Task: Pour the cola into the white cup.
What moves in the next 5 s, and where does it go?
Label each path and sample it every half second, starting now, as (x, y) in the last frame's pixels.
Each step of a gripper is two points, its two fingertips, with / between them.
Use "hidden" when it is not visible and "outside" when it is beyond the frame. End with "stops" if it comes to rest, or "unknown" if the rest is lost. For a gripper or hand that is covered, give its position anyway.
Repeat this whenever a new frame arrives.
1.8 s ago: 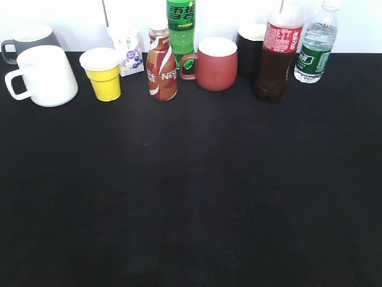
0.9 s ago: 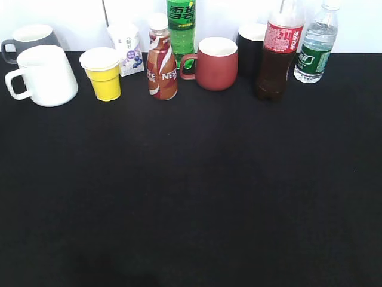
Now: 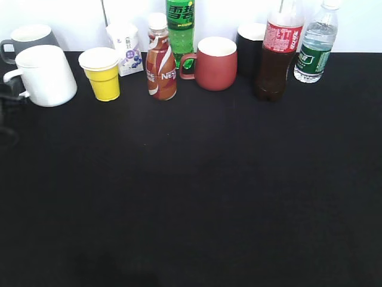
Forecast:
white mug: (45, 76) (46, 74) (52, 88) (59, 103) (89, 115) (94, 119) (98, 126) (103, 140) (105, 150) (104, 150) (103, 145)
cola bottle with red label: (279, 47) (279, 47) (279, 47) (279, 47) (280, 47) (282, 47) (237, 56) (180, 69) (176, 75) (172, 71) (169, 66)
robot's left gripper: outside/(16, 85) (17, 72)/(20, 72) (7, 61)/(9, 61) (36, 78)/(39, 79) (72, 91)/(74, 92) (72, 91)/(74, 92) (82, 98)/(84, 99) (93, 113)/(95, 115) (93, 113)/(95, 115) (91, 118)/(93, 119) (89, 112)/(91, 114)
robot's right gripper: outside outside outside (343, 68)/(380, 64) (262, 62)/(295, 61) (259, 61)/(279, 61) (210, 58)/(228, 48) (185, 79)/(195, 57) (195, 69)/(200, 46) (192, 62)/(196, 39) (189, 50)/(192, 27)

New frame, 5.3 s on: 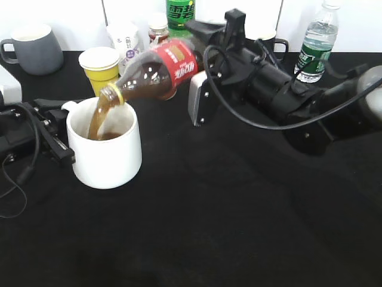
white mug: (103, 142) (103, 143) (103, 144) (79, 120) (46, 91) (38, 78) (47, 75) stops
cola bottle with red label: (168, 65) (167, 61) (168, 53) (183, 46) (207, 40) (210, 37) (227, 35) (268, 29) (274, 40) (278, 47) (278, 47)
robot's left gripper: (90, 108)/(92, 109) (90, 108)/(92, 110) (90, 109)/(92, 110) (79, 98)/(81, 99) outside (8, 62)/(10, 62) (8, 69)/(23, 68) outside (19, 72)/(39, 74) (22, 76)/(42, 79) outside
robot's right gripper: (190, 46)/(192, 23) (189, 41)/(191, 18) (185, 43)/(191, 18) (187, 51)/(207, 39) (187, 56)/(207, 50) (188, 54)/(208, 48) (188, 54)/(209, 48) (245, 43)/(266, 41) (270, 62)/(288, 60) (258, 68)/(286, 63) (320, 122)/(355, 116)

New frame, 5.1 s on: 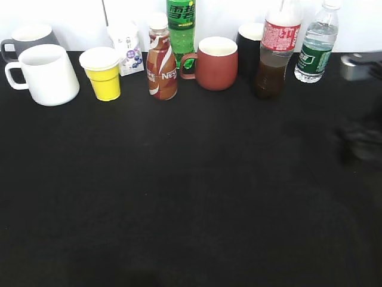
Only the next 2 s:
robot's right gripper: (344, 158)/(381, 152) outside stops

